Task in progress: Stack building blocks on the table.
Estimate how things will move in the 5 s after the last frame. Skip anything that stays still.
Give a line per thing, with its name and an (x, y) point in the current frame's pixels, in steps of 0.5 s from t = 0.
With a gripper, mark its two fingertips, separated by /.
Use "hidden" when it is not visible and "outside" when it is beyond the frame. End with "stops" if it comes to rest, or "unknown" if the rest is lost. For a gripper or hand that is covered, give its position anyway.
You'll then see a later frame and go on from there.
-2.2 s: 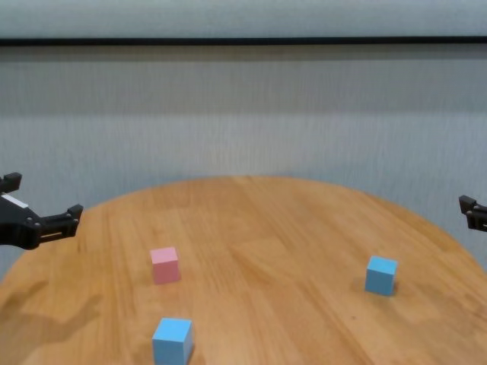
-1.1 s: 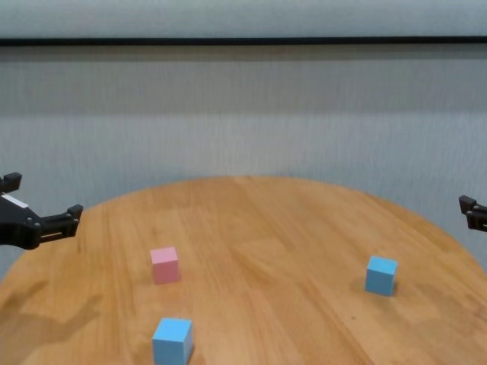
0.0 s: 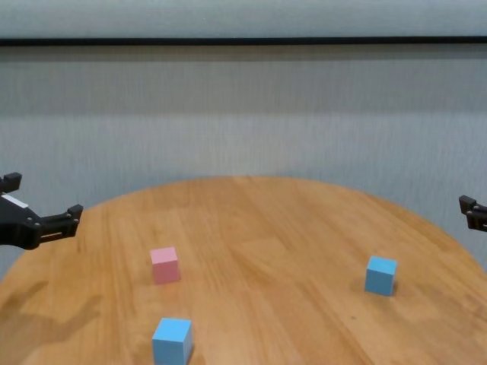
robot's left gripper: (17, 167)/(74, 197) (33, 147)/(89, 181) (61, 122)/(112, 157) (62, 118)/(108, 155) (64, 150)/(105, 192) (95, 197)/(130, 242) (127, 224)/(160, 273) (152, 248)/(184, 301) (163, 272)/(195, 321) (167, 282)/(199, 328) (167, 285)/(199, 330)

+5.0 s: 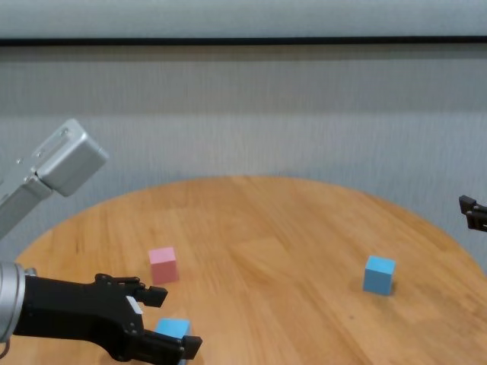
blue cube: (172, 342) (172, 342) (172, 342) (172, 342) (172, 342) (172, 342) (172, 335) (171, 302) (196, 276) (238, 254) (261, 254)
robot's left gripper: (167, 285)/(199, 330) (165, 285)/(197, 328) (165, 292)/(197, 335) (164, 299)/(196, 341) (166, 305)/(197, 346) (172, 310)/(195, 342) (174, 314)/(192, 338) (173, 283)/(192, 307) (197, 232)/(218, 255) (233, 223)/(255, 245) (254, 233)/(276, 253)

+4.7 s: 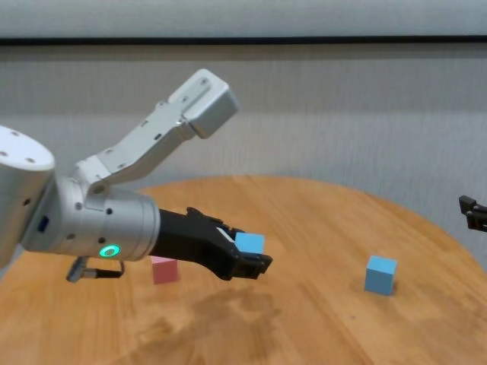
blue cube: (250, 252) (268, 256) (269, 268) (266, 266) (261, 267) (254, 270) (249, 268) stops
robot's left gripper: (243, 226)/(265, 248) (260, 236)/(283, 256) (263, 246)/(286, 263) (259, 246)/(282, 262) (254, 248)/(277, 263) (244, 247)/(270, 264) (233, 227)/(269, 249) (188, 194)/(229, 218) (125, 170)/(167, 193) (98, 164)/(141, 187) (101, 165)/(144, 188)
robot's right gripper: (460, 200)/outside (460, 200)/outside (460, 200)/outside (460, 200)/outside (460, 200)/outside (460, 200)/outside (460, 200)/outside (460, 200)/outside (460, 200)/outside (455, 201)/outside (436, 199)/outside

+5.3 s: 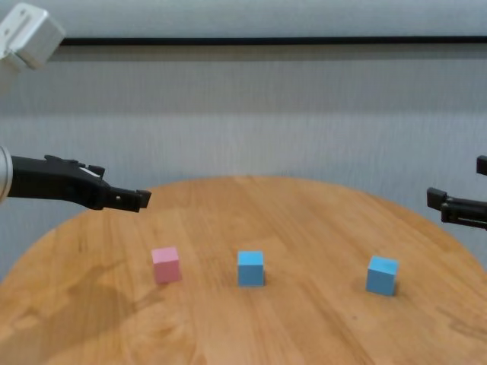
robot's right gripper: (423, 195)/(468, 169) (408, 196)/(445, 174) (390, 220)/(426, 194) (373, 240)/(410, 211) (372, 251)/(410, 223) (365, 258)/(402, 231) (361, 262)/(399, 236) (360, 267)/(398, 242) (357, 273)/(395, 249) (354, 275)/(392, 252) (351, 276)/(389, 254)

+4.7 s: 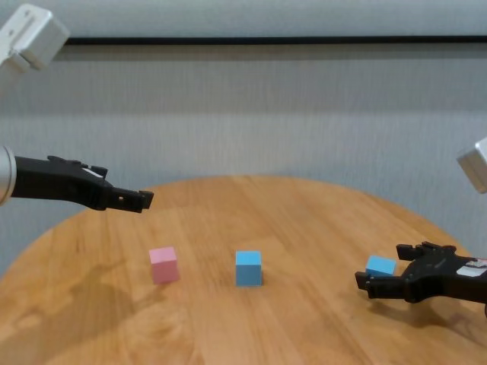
blue cube: (380, 275) (380, 275) (381, 275) (381, 275) (383, 274) (385, 269) (386, 259) (363, 224) (310, 205) (275, 219) (263, 232)
robot's right gripper: (353, 275)/(391, 253) (350, 277)/(388, 255) (349, 279)/(387, 257) (350, 278)/(384, 259) (356, 273)/(378, 262) (361, 269)/(376, 261) (357, 251)/(372, 244) (332, 217)/(347, 209) (278, 198)/(294, 191) (247, 216)/(262, 209) (236, 228)/(252, 220)

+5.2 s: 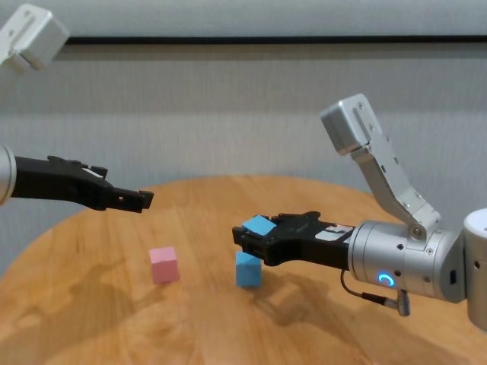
blue cube: (259, 234) (256, 240) (252, 243) (252, 242) (252, 241) (251, 242) (251, 244) stops
robot's left gripper: (105, 166)/(148, 189) (105, 166)/(148, 189) (105, 166)/(148, 189) (105, 166)/(148, 189) (105, 166)/(148, 189) (105, 166)/(148, 189) (105, 166)/(148, 189) (105, 166)/(148, 189) (105, 166)/(148, 189) (103, 165)/(146, 188) (91, 170)/(135, 192)
robot's right gripper: (233, 230)/(249, 223) (229, 236)/(245, 228) (227, 238)/(243, 230) (227, 237)/(242, 229) (226, 237)/(241, 229) (224, 238)/(240, 230) (219, 237)/(242, 227) (225, 210)/(262, 195) (288, 190)/(333, 173) (344, 218)/(391, 200) (350, 225)/(397, 208)

